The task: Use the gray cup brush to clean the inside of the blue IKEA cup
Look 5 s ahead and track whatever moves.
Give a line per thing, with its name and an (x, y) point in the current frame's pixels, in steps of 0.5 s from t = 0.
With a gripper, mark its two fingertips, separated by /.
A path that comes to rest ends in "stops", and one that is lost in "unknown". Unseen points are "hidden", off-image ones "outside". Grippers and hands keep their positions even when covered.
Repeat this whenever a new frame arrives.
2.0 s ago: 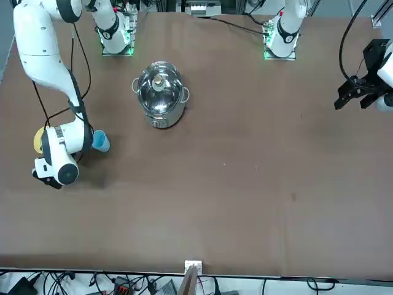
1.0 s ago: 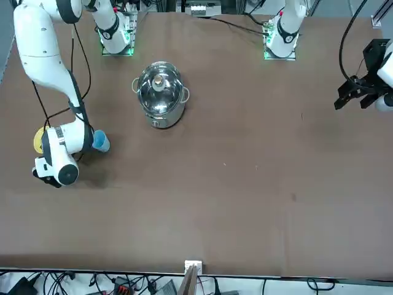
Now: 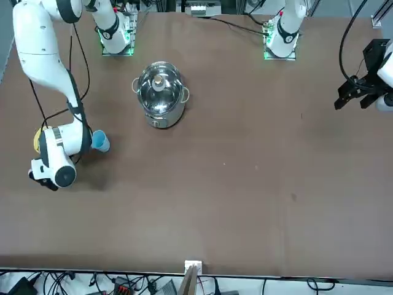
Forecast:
orange cup brush: hidden hidden hidden hidden hidden (73, 134) (82, 138) (89, 137) (94, 137) (97, 136) (92, 139)
left gripper: (52, 144)/(52, 147) (52, 140)/(51, 143) (51, 136)/(50, 139) (50, 132)/(50, 135) (59, 131)/(59, 135) (68, 131)/(68, 136) (79, 135)/(78, 139) (86, 133)/(86, 138) (92, 133)/(91, 138) (95, 132)/(95, 136) (90, 134)/(89, 139)

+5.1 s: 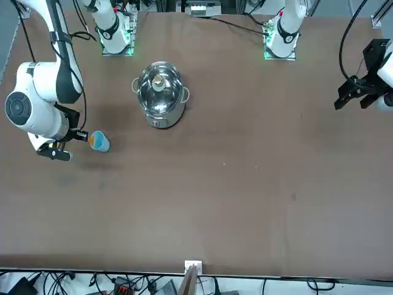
orange cup brush: (90, 140) (94, 143) (99, 142) (95, 138) (91, 135) (93, 137) (98, 138) (100, 137) (96, 135) (95, 138) (98, 144)
left gripper: (88, 135)/(87, 140) (92, 139)/(91, 143) (98, 138)/(96, 142) (94, 135)/(93, 139) (90, 132)/(89, 136) (93, 135)/(92, 140) (101, 138)/(99, 142) (104, 138)/(102, 142) (99, 136)/(97, 140) (95, 141)/(93, 145) (98, 147)/(96, 151)

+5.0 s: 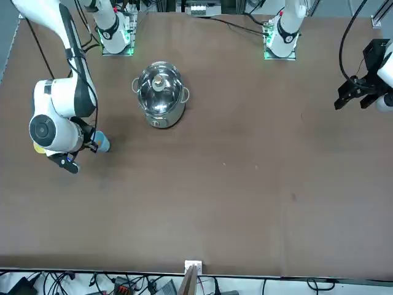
orange cup brush: (98, 144) (99, 142) (101, 139) (98, 139) (94, 140) (94, 146) (82, 140) (63, 137) (53, 139) hidden hidden
left gripper: (98, 147)/(96, 151) (100, 144)/(98, 148) (103, 141)/(101, 145) (98, 142)/(96, 146) (94, 145)/(92, 150) (94, 151)/(91, 155) (80, 144)/(78, 149) (64, 142)/(61, 147) (52, 145)/(50, 150) stops

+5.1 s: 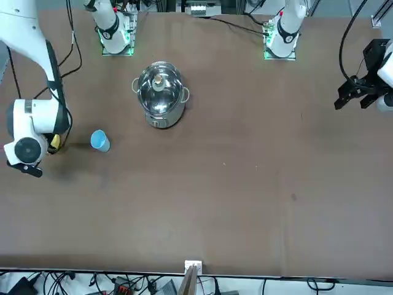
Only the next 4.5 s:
left gripper: (53, 148)/(51, 152) (54, 148)/(52, 152) (55, 147)/(53, 153) (55, 145)/(53, 155) (52, 139)/(53, 156) (47, 136)/(49, 152) (43, 140)/(42, 145) (39, 125)/(37, 130) (45, 122)/(19, 119) (45, 103)/(19, 103)

